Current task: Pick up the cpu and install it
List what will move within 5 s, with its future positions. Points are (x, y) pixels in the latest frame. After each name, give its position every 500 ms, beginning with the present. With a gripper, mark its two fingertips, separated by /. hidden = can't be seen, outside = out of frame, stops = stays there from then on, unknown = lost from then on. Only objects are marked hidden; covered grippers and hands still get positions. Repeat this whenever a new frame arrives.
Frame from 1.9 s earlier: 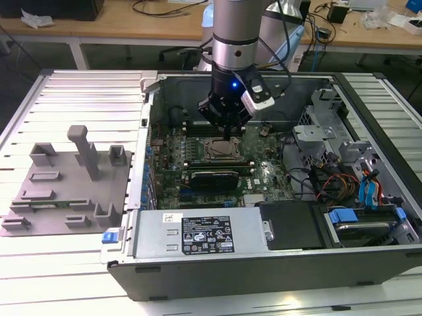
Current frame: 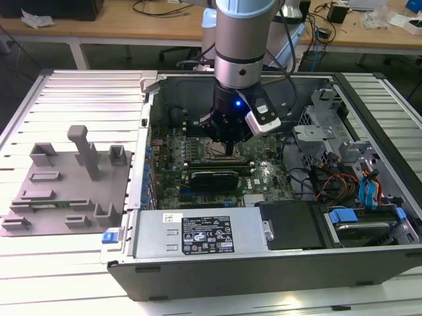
gripper: (228, 154)/(228, 154) (227, 154)/(227, 154) (225, 155)/(225, 155) (223, 156)/(222, 156) (220, 157)/(220, 157) (216, 158)/(216, 158) (213, 159)/(212, 159) (211, 160)/(210, 160) stops

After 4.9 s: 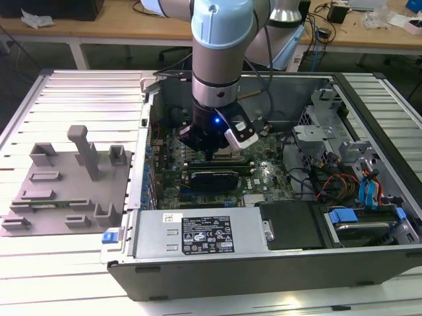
gripper: (208, 159)/(208, 159) (209, 160)/(208, 160) (209, 161)/(208, 161) (208, 161)/(208, 161) (208, 161)/(207, 161) (206, 161)/(205, 161) (204, 159)/(204, 159) (204, 159)/(204, 159) (204, 158)/(204, 159) (204, 151)/(204, 151) (205, 145)/(204, 145)

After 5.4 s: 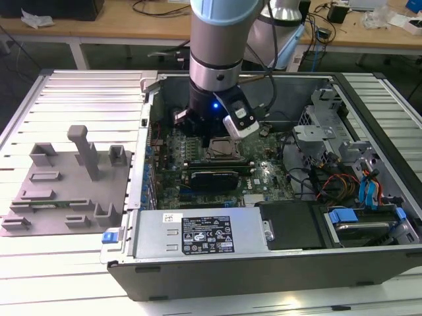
gripper: (205, 147)/(205, 147) (206, 149)/(205, 149) (207, 147)/(207, 148) (217, 148)/(217, 148) (217, 152)/(217, 152) (217, 155)/(216, 155) (214, 158)/(214, 158) (209, 162)/(209, 162) stops

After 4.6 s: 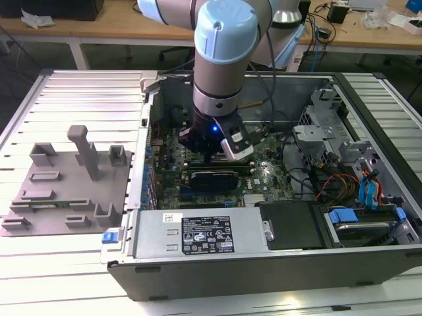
gripper: (207, 160)/(207, 160) (206, 160)/(206, 160) (206, 159)/(206, 159) (206, 159)/(206, 159) (206, 156)/(206, 156) (207, 149)/(207, 149) (208, 142)/(207, 142) (212, 141)/(211, 141) (219, 142)/(219, 142) (222, 145)/(221, 145) (222, 151)/(222, 151)

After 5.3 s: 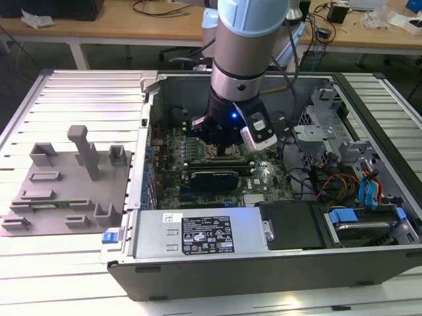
gripper: (220, 154)/(220, 154) (216, 154)/(215, 154) (213, 153)/(213, 153) (212, 155)/(212, 155) (211, 155)/(211, 155) (209, 157)/(209, 157) (208, 160)/(208, 160) (208, 160)/(208, 160) stops

